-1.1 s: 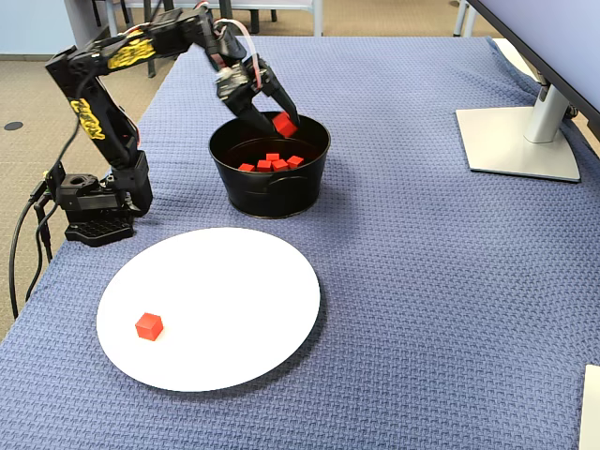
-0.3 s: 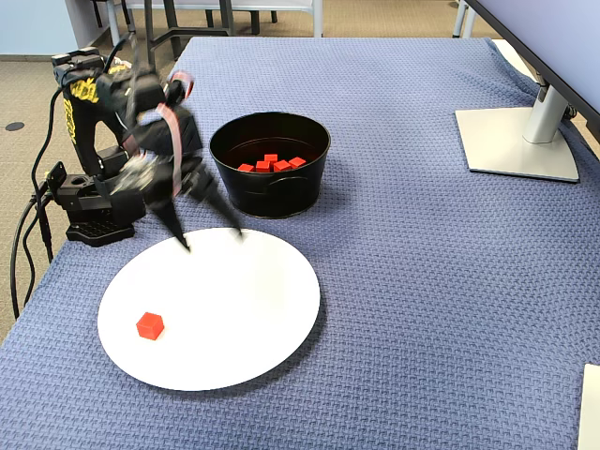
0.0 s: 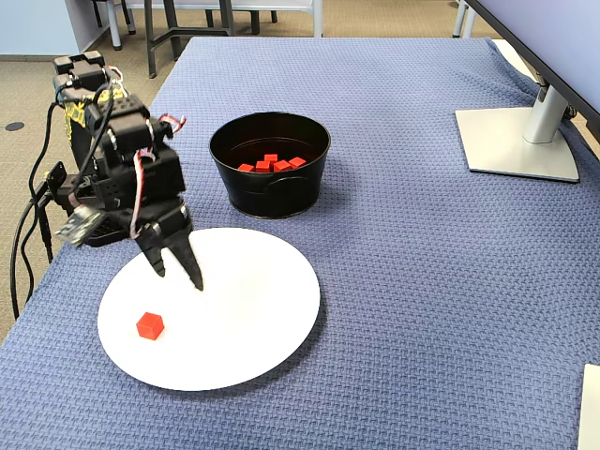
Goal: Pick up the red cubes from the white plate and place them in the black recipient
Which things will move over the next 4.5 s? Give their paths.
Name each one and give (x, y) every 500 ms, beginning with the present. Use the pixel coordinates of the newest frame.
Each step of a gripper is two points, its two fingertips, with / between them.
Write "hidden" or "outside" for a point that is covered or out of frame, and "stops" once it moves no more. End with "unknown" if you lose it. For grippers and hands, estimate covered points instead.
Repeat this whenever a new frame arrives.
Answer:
red cube: (150, 326) (150, 326) (150, 326) (150, 326) (150, 317) (151, 293) (209, 220) (266, 166) hidden hidden
gripper: (165, 280)/(192, 293) (154, 286)/(186, 301) (145, 294)/(185, 297) (132, 320)/(167, 322) (131, 329)/(150, 331) (130, 325)/(133, 326) (203, 228)/(207, 228) (272, 136)/(274, 134) (258, 139)/(295, 109) (213, 169)/(248, 146)

